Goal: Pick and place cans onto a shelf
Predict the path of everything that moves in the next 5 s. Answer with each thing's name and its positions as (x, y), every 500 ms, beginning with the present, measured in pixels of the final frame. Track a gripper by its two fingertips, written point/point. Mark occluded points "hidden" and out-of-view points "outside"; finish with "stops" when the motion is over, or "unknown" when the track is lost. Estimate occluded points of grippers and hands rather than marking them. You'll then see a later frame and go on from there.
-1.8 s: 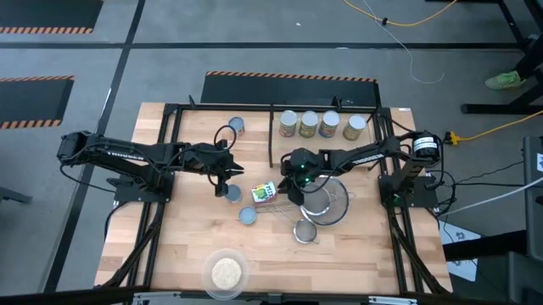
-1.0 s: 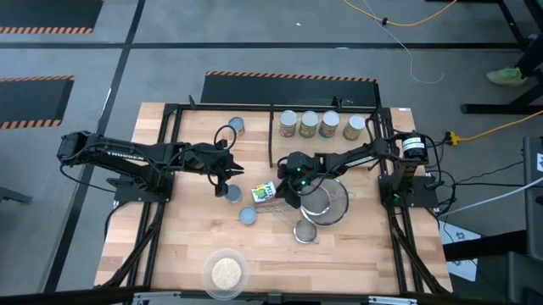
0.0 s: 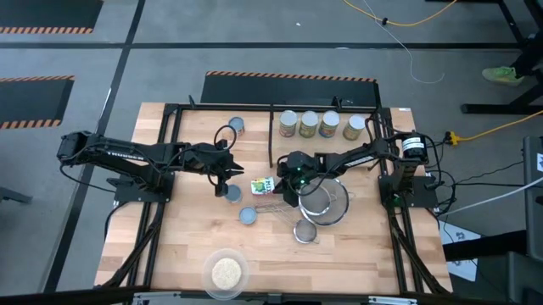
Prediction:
green and white labelled can: (263, 186) (276, 185) (288, 184) (307, 172) (330, 150) (341, 148) (352, 150) (357, 153) stops
robot's right gripper: (273, 192)/(273, 191) (274, 194)/(274, 193) (285, 194)/(285, 193) (324, 177)/(324, 177) (345, 157)/(345, 156) (350, 152)/(350, 151) (365, 156)/(365, 155) stops

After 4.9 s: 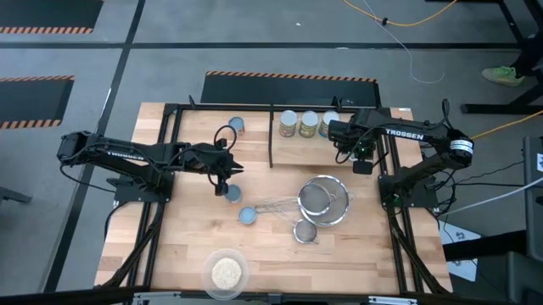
robot's left gripper: (244, 168)/(244, 171) (244, 168)/(244, 171) (244, 168)/(244, 171) (244, 168)/(244, 171) (244, 168)/(244, 171) (245, 182)/(244, 185) (237, 210)/(236, 212) (235, 201)/(235, 207) (235, 197)/(234, 203) stops
robot's right gripper: (366, 156)/(366, 154) (366, 156)/(366, 154) (366, 156)/(366, 154) (364, 157)/(365, 152) (366, 155)/(366, 150) (330, 151)/(331, 146) (304, 154)/(304, 149) (303, 159)/(303, 154) (302, 159)/(303, 153) (302, 159)/(303, 153) (299, 157)/(299, 152)

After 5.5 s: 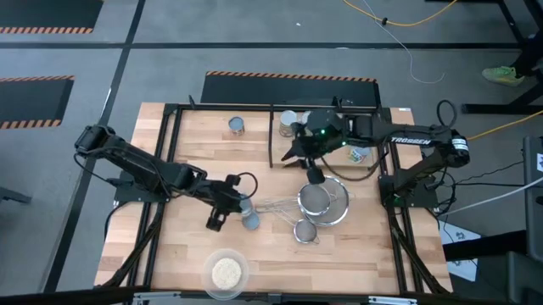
small silver-topped can: (244, 206) (253, 201) (254, 199) (254, 199) (255, 199) (255, 197) (255, 196) (265, 196) (296, 179) (318, 155) (324, 150)
robot's left gripper: (242, 211)/(242, 212) (250, 207)/(250, 208) (252, 205)/(251, 205) (252, 205)/(252, 205) (253, 205)/(253, 205) (255, 199)/(255, 200) stops
robot's right gripper: (284, 167)/(282, 161) (272, 189)/(269, 184) (261, 198)/(257, 193) (258, 201)/(255, 196) (260, 204)/(256, 199) (261, 203)/(259, 200) (260, 202)/(260, 201) (269, 200)/(269, 200) (301, 185)/(301, 185) (320, 161)/(319, 161) (327, 154)/(327, 153)

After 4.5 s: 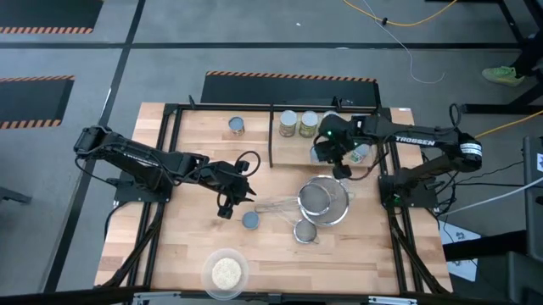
small silver-topped can: (318, 155) (324, 150) (328, 147) (328, 147) (328, 147) (328, 147) (328, 146) (327, 146) (327, 146) (327, 146) hidden
robot's left gripper: (256, 195)/(255, 200) (256, 196)/(255, 201) (256, 196)/(254, 201) (256, 196)/(254, 201) (256, 196)/(254, 201) (256, 196)/(254, 201) (256, 196)/(254, 201) (256, 196)/(254, 201) (256, 196)/(254, 201) (256, 196)/(255, 201) (257, 183)/(257, 188)
robot's right gripper: (320, 161)/(319, 161) (327, 154)/(327, 153) (329, 151)/(328, 150) (329, 152)/(329, 151) (328, 154)/(328, 152) (328, 154)/(328, 153) (329, 154)/(329, 151) (330, 152)/(330, 149) (330, 152)/(329, 149) (330, 150)/(330, 146) (327, 161)/(326, 157)

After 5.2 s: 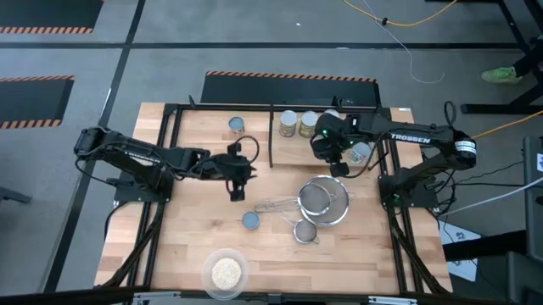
robot's left gripper: (257, 170)/(258, 175) (242, 139)/(243, 143) (235, 127)/(236, 131) (237, 130)/(238, 134) (240, 128)/(240, 132) (238, 126)/(239, 130) (238, 126)/(239, 130) (237, 127)/(238, 131) stops
robot's right gripper: (320, 160)/(319, 156) (303, 154)/(302, 150) stops

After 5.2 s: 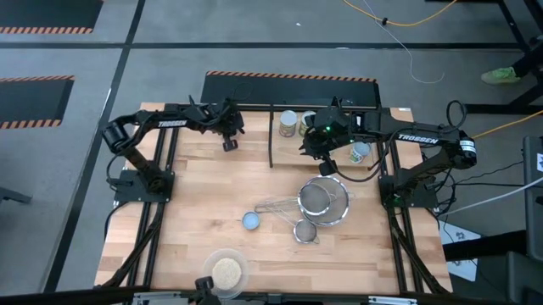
small can with red and white label: hidden hidden (244, 171) (256, 188) (263, 195) (264, 196) (264, 196) (267, 196) (284, 187) (304, 176) (307, 160)
robot's left gripper: (238, 131)/(238, 132) (234, 143)/(234, 143) (242, 177)/(242, 178) (253, 193)/(253, 193) (262, 199)/(262, 199) stops
robot's right gripper: (301, 154)/(300, 150) (301, 159)/(299, 155) (291, 162)/(289, 153) (272, 179)/(267, 169) (268, 202)/(262, 193) (268, 204)/(263, 197) (266, 201)/(266, 200) (268, 202)/(267, 201) (287, 201)/(287, 200) (308, 185)/(307, 184) (310, 168)/(309, 167)

